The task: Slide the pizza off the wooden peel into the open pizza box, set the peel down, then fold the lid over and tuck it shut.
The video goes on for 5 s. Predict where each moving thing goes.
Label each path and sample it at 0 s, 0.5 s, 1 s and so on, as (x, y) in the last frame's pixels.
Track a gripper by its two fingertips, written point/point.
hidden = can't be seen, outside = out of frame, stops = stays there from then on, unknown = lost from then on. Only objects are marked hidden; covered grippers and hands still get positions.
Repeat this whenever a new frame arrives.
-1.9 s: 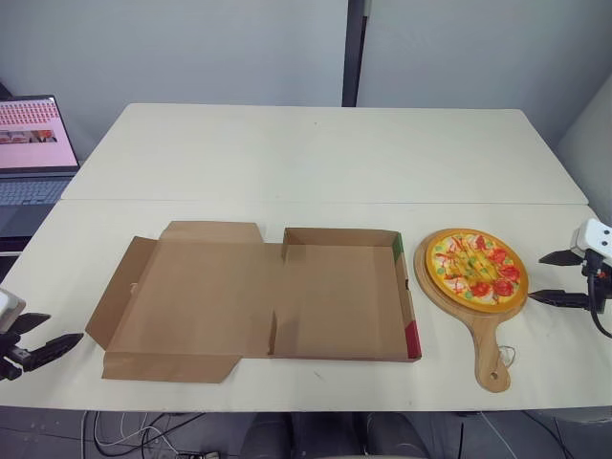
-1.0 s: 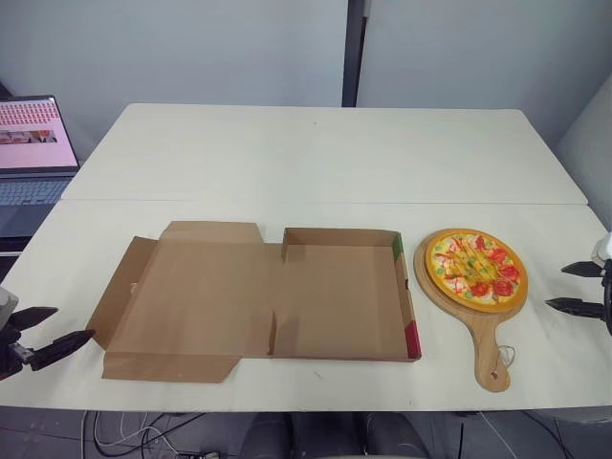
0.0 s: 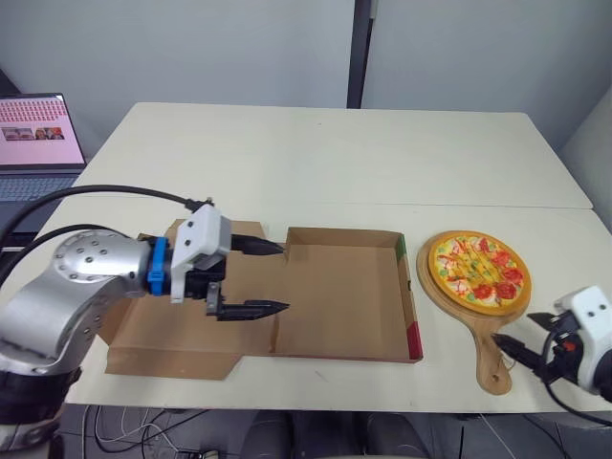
round toy pizza: (477, 271) (477, 271) (476, 262) (483, 216) (427, 197) (382, 225) (334, 291) (333, 297) stops
wooden pizza peel: (474, 292) (474, 292) (475, 283) (484, 237) (436, 212) (397, 228) (392, 214) (469, 158) (484, 204) (499, 251) (505, 270)
left gripper: (285, 250)/(290, 305) (299, 252)/(302, 310) (303, 244)/(308, 302) (282, 233)/(293, 286) (239, 247)/(255, 295) (233, 253)/(251, 300) (239, 254)/(255, 303) (260, 237)/(276, 288) (290, 232)/(302, 284) (319, 226)/(327, 281) (305, 224)/(319, 275)
right gripper: (526, 315)/(491, 336) (504, 322)/(477, 334) (494, 320)/(474, 325) (516, 275)/(499, 281) (491, 231)/(478, 247) (456, 229)/(452, 251) (451, 212)/(447, 234) (532, 178)/(517, 198) (535, 232)/(518, 246) (538, 286)/(518, 294) (523, 255)/(496, 276)

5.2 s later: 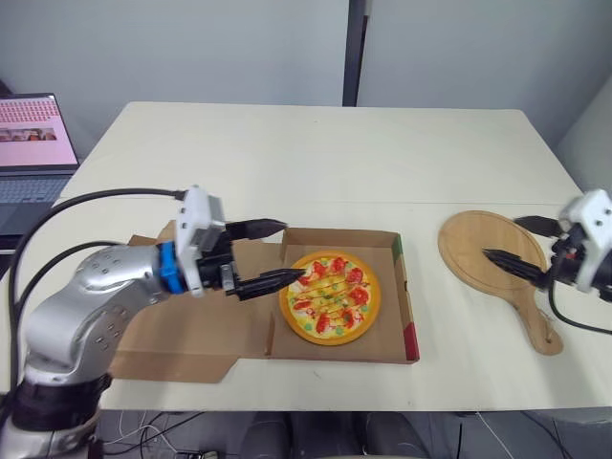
round toy pizza: (333, 297) (333, 297) (333, 297) (333, 297) (333, 297) (333, 297) (333, 297) (330, 297) (327, 297) (322, 287) (316, 283)
cardboard pizza box: (254, 299) (254, 299) (254, 299) (254, 299) (254, 299) (254, 299) (254, 299) (247, 295) (240, 276) (248, 244) (259, 234)
left gripper: (288, 225)/(306, 272) (200, 254)/(233, 281) (153, 289)/(179, 298) (134, 328)/(132, 345) (144, 344)/(145, 377) (140, 338)/(141, 371) (136, 331)/(137, 365) (131, 346)/(132, 356) (129, 306)/(129, 311) (150, 245)/(150, 250) (162, 222)/(163, 226)
right gripper: (513, 220)/(482, 251) (412, 200)/(404, 245) (387, 200)/(385, 248) (372, 214)/(375, 263) (371, 213)/(375, 263) (368, 215)/(375, 266) (366, 218)/(376, 270) (364, 218)/(375, 271) (377, 199)/(378, 245) (391, 187)/(382, 222) (394, 218)/(389, 236)

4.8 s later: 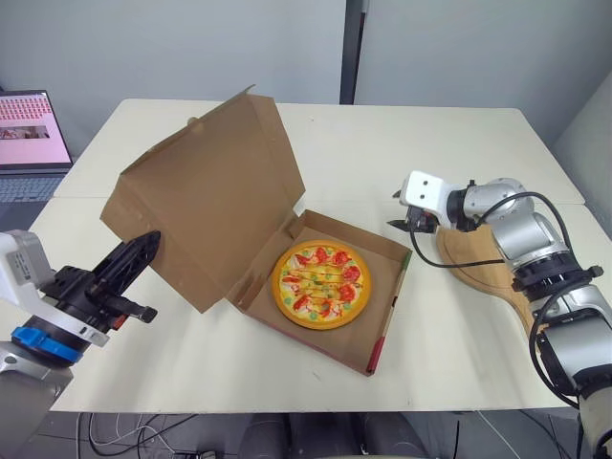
round toy pizza: (321, 284) (308, 281) (287, 272) (284, 271) (285, 271) (296, 268) (314, 262) (332, 255) stops
cardboard pizza box: (254, 235) (265, 232) (268, 229) (269, 228) (269, 227) (285, 221) (312, 213) (338, 204) stops
left gripper: (159, 230)/(160, 235) (166, 208)/(167, 212) (182, 180)/(182, 184) (184, 174)/(183, 178) (182, 175)/(181, 179) (204, 165)/(204, 169) (244, 149)/(243, 153) (283, 133)/(283, 137) (283, 135)/(283, 139) (285, 132)/(284, 136) (274, 132)/(274, 136)
right gripper: (392, 196)/(386, 222) (398, 251)/(393, 256) (371, 271)/(369, 275) (352, 229)/(350, 233) (333, 173)/(333, 177) (347, 149)/(347, 153) (382, 147)/(383, 152) (417, 145)/(418, 151) (400, 164)/(401, 168) (404, 165)/(405, 170) (408, 161)/(409, 165)

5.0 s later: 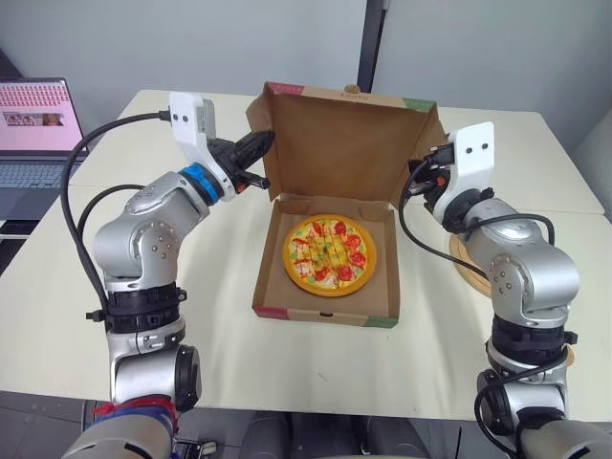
round toy pizza: (329, 254) (326, 259) (327, 265) (325, 267) (325, 267) (325, 267) (325, 267) (330, 267) (331, 267) hidden hidden
cardboard pizza box: (338, 202) (333, 208) (333, 224) (328, 249) (332, 257) (335, 262) (334, 252) (338, 249) (337, 266) (332, 273) (329, 274)
left gripper: (274, 132)/(274, 136) (268, 141)/(268, 144) (265, 164)/(265, 168) (253, 199)/(255, 203) (256, 210)/(259, 214) (258, 216)/(261, 220) (260, 201)/(263, 205) (265, 195)/(268, 199) (257, 227)/(264, 234) (231, 286)/(253, 300) (254, 239)/(264, 251)
right gripper: (408, 161)/(409, 165) (404, 172)/(404, 177) (403, 192)/(404, 197) (395, 224)/(395, 229) (395, 234)/(381, 238) (405, 233)/(381, 236) (449, 188)/(433, 194) (419, 153)/(414, 158) (389, 184)/(387, 188) (378, 231)/(378, 234) (379, 252)/(379, 255)

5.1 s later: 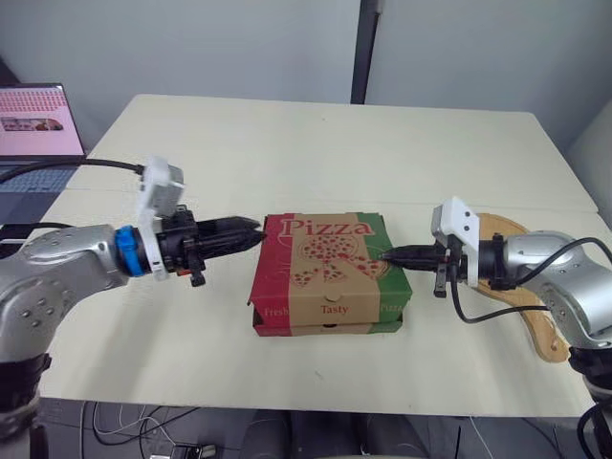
left gripper: (261, 224)/(267, 235) (299, 242)/(299, 247) (310, 250)/(310, 253) (315, 258)/(314, 261) (318, 273)/(317, 276) (315, 279)/(314, 282) (316, 278)/(315, 281) (322, 282)/(321, 285) (323, 285)/(322, 288) (318, 296)/(317, 299) (315, 295)/(314, 298)
right gripper: (380, 254)/(380, 257) (404, 280)/(404, 285) (419, 272)/(415, 290) (420, 259)/(413, 292) (389, 262)/(380, 307) (407, 263)/(396, 309) (401, 270)/(394, 318) (380, 255)/(367, 303) (373, 256)/(361, 302) (385, 260)/(373, 306) (392, 276)/(386, 301)

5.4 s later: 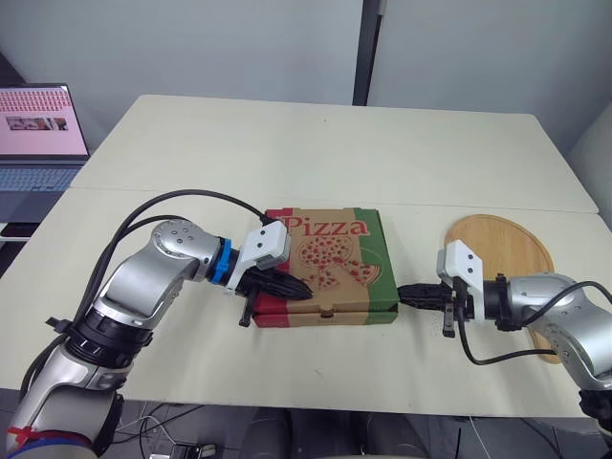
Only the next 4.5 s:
cardboard pizza box: (325, 269) (323, 269) (323, 269) (323, 269) (323, 269) (322, 269) (320, 271) (323, 277) (327, 283) (326, 283)
left gripper: (313, 294)/(312, 296) (312, 296)/(311, 299) (261, 290)/(260, 293) (251, 280)/(250, 282) (261, 273)/(260, 276) (267, 278)/(266, 281) (261, 278)/(260, 282) (257, 280)/(256, 284) (231, 288)/(230, 291) (154, 288)/(153, 291)
right gripper: (397, 289)/(397, 296) (396, 276)/(396, 281) (380, 291)/(380, 294) (376, 297)/(376, 300) (375, 299)/(375, 302) (375, 295)/(375, 299) (381, 289)/(381, 293) (389, 290)/(389, 294) (418, 284)/(418, 287) (477, 256)/(477, 259)

